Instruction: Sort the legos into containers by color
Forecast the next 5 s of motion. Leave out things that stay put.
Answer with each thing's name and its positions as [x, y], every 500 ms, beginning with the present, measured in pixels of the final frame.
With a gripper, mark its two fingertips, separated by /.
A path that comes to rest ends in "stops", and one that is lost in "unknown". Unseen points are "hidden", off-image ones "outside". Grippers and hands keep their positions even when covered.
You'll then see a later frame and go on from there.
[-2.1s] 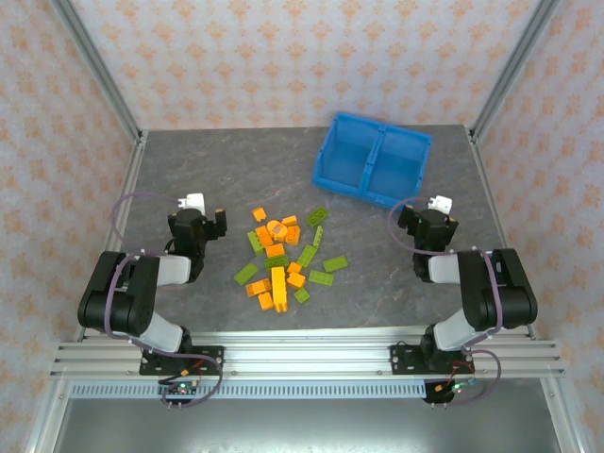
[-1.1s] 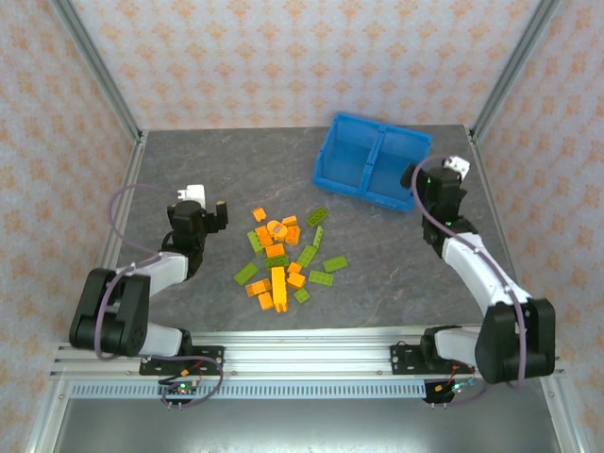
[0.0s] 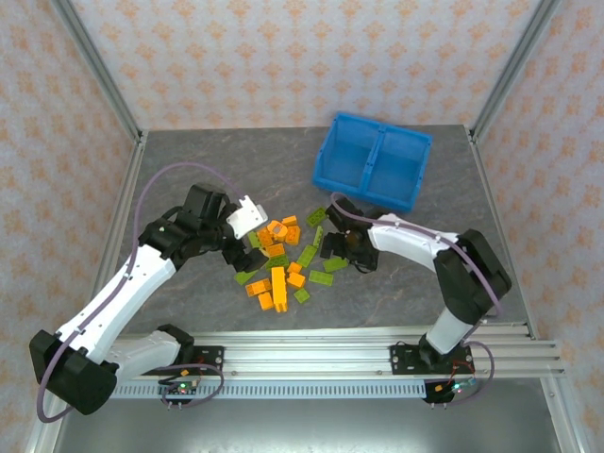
green rectangular lego plate: [335, 263] [337, 260] [342, 253] [362, 216] [386, 172] [387, 175] [388, 178] [388, 178] [388, 178] [388, 178] hidden
thin green lego plate: [318, 237] [318, 237] [318, 237] [318, 237] [318, 237] [318, 237] [318, 237] [319, 238] [327, 226] hidden hidden
robot's right gripper: [330, 255]/[362, 263] [333, 262]/[353, 272] [345, 260]/[353, 264] [375, 164]/[384, 168] [385, 168]/[397, 172] [381, 161]/[396, 167] [309, 226]/[331, 229] [316, 237]/[324, 238] [328, 221]/[331, 222] [383, 166]/[385, 167] [390, 172]/[396, 174]

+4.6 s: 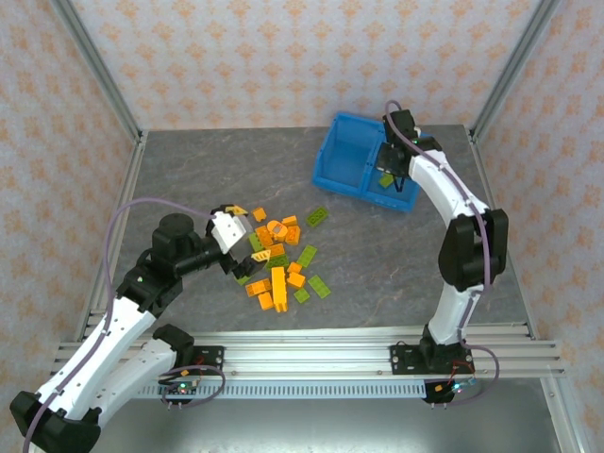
dark green lego plate: [317, 216] [317, 216] [317, 216] [318, 218] [320, 222] [346, 201] [378, 175] [390, 177] [389, 186] hidden hidden
robot's left gripper: [248, 215]/[269, 249] [253, 220]/[271, 256] [256, 222]/[273, 257] [257, 223]/[273, 257] [255, 222]/[272, 256] [255, 222]/[272, 256] [255, 222]/[271, 257] [250, 220]/[269, 254] [240, 201]/[269, 213] [266, 268]/[298, 266] [275, 287]/[287, 286]
robot's right gripper: [390, 164]/[392, 165] [389, 170]/[396, 173] [354, 165]/[372, 172] [309, 201]/[334, 208] [315, 214]/[330, 218] [326, 214]/[334, 216] [391, 151]/[399, 156] [387, 166]/[400, 171] [380, 155]/[399, 164] [359, 182]/[390, 193] [357, 182]/[389, 192]

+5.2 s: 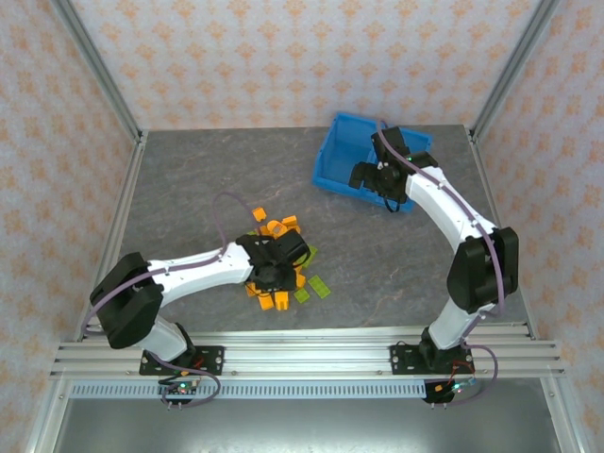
long yellow-orange lego brick: [281, 288] [303, 243] [326, 197] [347, 149] [350, 164] [350, 170] stops
green rectangular lego plate: [307, 256] [310, 254] [312, 253] [312, 253] [312, 253] [312, 253] hidden hidden hidden [390, 176] hidden
robot's left gripper: [277, 285]/[287, 284] [304, 243]/[312, 241] [322, 185]/[330, 184] [347, 131]/[356, 131] [337, 149]/[354, 150] [307, 142]/[326, 144] [297, 234]/[317, 241] [305, 250]/[321, 255] [317, 248]/[326, 251] [381, 174]/[390, 177] [384, 166]/[400, 172]
robot's right gripper: [358, 182]/[390, 192] [361, 181]/[393, 192] [374, 173]/[406, 186] [385, 179]/[418, 196] [387, 176]/[419, 194] [370, 185]/[401, 200] [361, 194]/[392, 207] [364, 195]/[395, 208] [373, 192]/[405, 207] [407, 193]/[439, 214] [411, 201]/[443, 222]

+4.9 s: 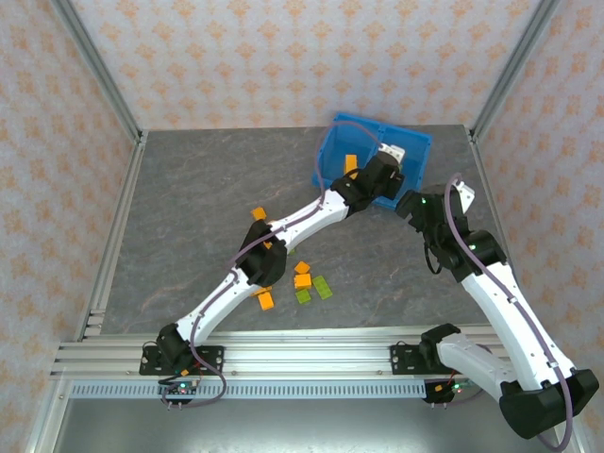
square orange lego brick: [302, 281] [302, 281] [302, 281] hidden hidden hidden hidden hidden [335, 176] stops
robot's left gripper: [386, 170]/[396, 175] [373, 162]/[391, 168] [304, 197]/[326, 200] [293, 276]/[322, 279] [295, 283]/[308, 284] [300, 255]/[313, 257] [323, 167]/[335, 167] [330, 163]/[346, 163] [325, 154]/[346, 154] [247, 175]/[276, 177] [224, 237]/[255, 246]
robot's right gripper: [411, 201]/[443, 222] [407, 202]/[440, 222] [364, 216]/[397, 224] [358, 212]/[391, 221] [360, 212]/[394, 221] [361, 210]/[394, 220] [366, 201]/[398, 213] [368, 203]/[400, 216] [366, 204]/[398, 216] [308, 255]/[334, 240] [298, 272]/[313, 255]

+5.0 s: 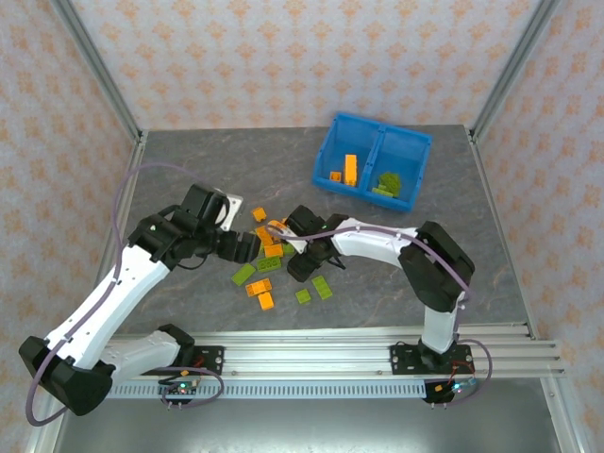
robot's left gripper: [224, 236]/[254, 245] [233, 253]/[257, 267] [250, 246]/[271, 271] [238, 235]/[262, 261] [229, 230]/[257, 254] [231, 231]/[259, 255] [245, 243]/[267, 269] [245, 242]/[266, 269] [245, 242]/[266, 269] [244, 241]/[265, 268] [235, 236]/[259, 264]
robot's right gripper: [298, 272]/[313, 255] [300, 265]/[306, 260] [319, 187]/[327, 187] [337, 151]/[346, 151] [335, 151]/[351, 152] [313, 241]/[333, 238] [313, 288]/[337, 280] [311, 294]/[328, 286] [320, 288]/[328, 285] [342, 221]/[350, 222] [387, 175]/[394, 178]

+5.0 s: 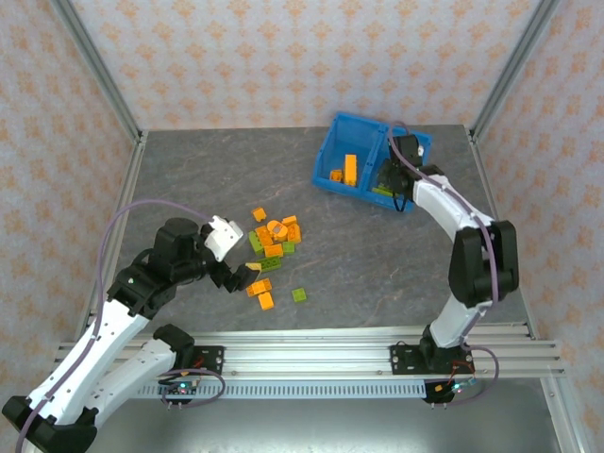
small square green lego: [299, 295] [299, 295] [299, 295] hidden hidden hidden hidden [394, 165] hidden hidden hidden
robot's left gripper: [235, 236]/[259, 264] [232, 234]/[257, 262] [222, 231]/[251, 256] [222, 234]/[250, 259] [226, 240]/[251, 266] [233, 243]/[256, 271] [229, 240]/[254, 268] [232, 240]/[256, 270] [222, 228]/[253, 239] [248, 293]/[276, 288] [255, 301]/[276, 295]
robot's right gripper: [387, 175]/[394, 178] [387, 166]/[402, 173] [308, 229]/[329, 229] [293, 300]/[318, 293] [299, 296]/[309, 293] [319, 236]/[328, 236] [396, 151]/[404, 154] [395, 152]/[406, 158] [391, 151]/[407, 159] [350, 169]/[379, 178] [332, 179]/[360, 182]

